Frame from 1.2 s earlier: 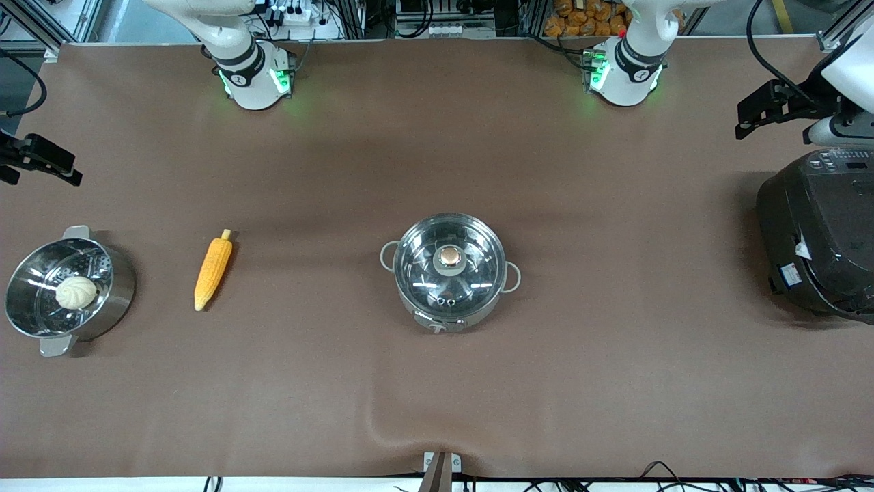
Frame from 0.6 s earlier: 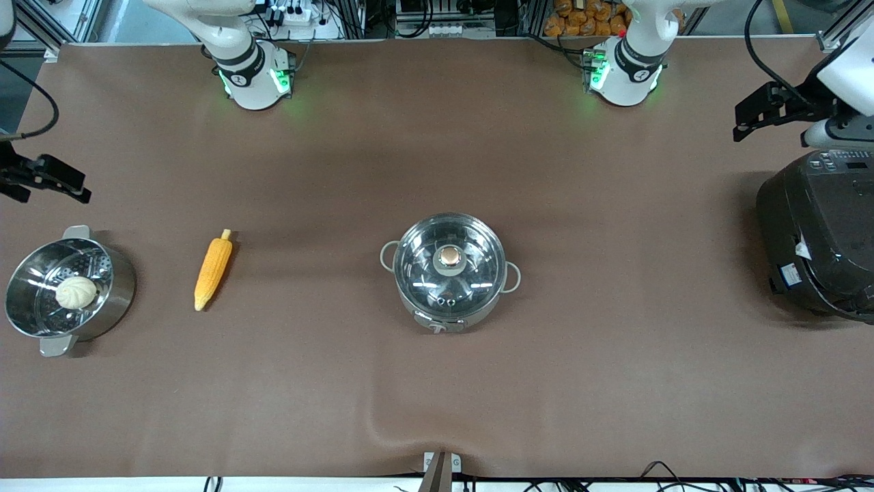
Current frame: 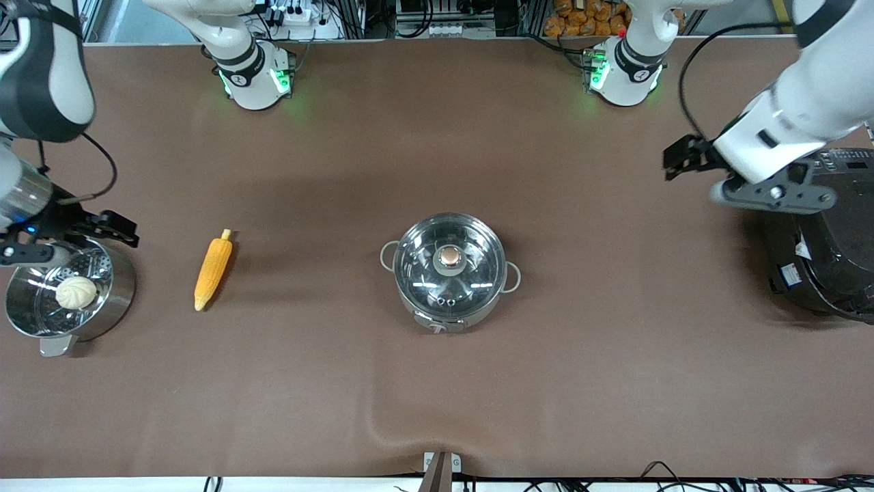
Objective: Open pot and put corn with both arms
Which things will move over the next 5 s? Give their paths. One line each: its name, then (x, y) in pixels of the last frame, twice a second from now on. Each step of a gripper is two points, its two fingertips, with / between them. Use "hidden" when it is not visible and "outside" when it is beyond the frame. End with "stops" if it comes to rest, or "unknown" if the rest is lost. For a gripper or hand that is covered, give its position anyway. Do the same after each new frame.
yellow corn cob: (213, 269) (213, 269) (213, 269) (213, 269) (213, 268) (206, 272) (219, 272) (246, 270) (313, 267) (389, 265) (439, 264)
glass pot lid with knob: (449, 262) (449, 262) (449, 262) (449, 262) (449, 262) (449, 262) (449, 262) (451, 266) (509, 279) (580, 294) (625, 306)
robot's left gripper: (671, 175)/(728, 181) (568, 232)/(619, 233) (466, 255)/(511, 254) (436, 259)/(478, 259) (426, 252)/(468, 253) (428, 253)/(469, 255) (438, 257)/(460, 257) (437, 255)/(459, 254) (547, 292)/(571, 283) (642, 311)/(662, 297) (616, 306)/(633, 294)
robot's right gripper: (84, 242)/(133, 242) (130, 261)/(172, 261) (187, 271)/(221, 272) (199, 271)/(228, 272) (205, 265)/(218, 266) (198, 269)/(212, 268) (210, 270)/(223, 266) (241, 267)/(255, 263) (308, 252)/(323, 249) (427, 241)/(441, 241) (414, 251)/(446, 253)

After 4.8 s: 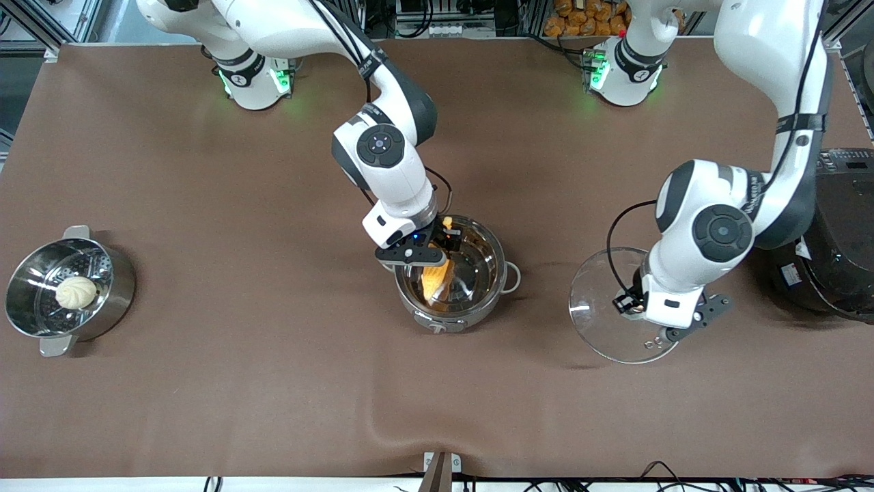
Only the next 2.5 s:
robot's left gripper: (623, 307)/(642, 295) (623, 312)/(639, 300) (613, 315)/(631, 303) (629, 313)/(664, 295) (682, 254)/(731, 241) (715, 186)/(773, 185)
robot's right gripper: (427, 254)/(448, 254) (370, 253)/(412, 259) (196, 266)/(242, 272) (65, 209)/(123, 212) (12, 186)/(72, 191) (6, 191)/(67, 192)

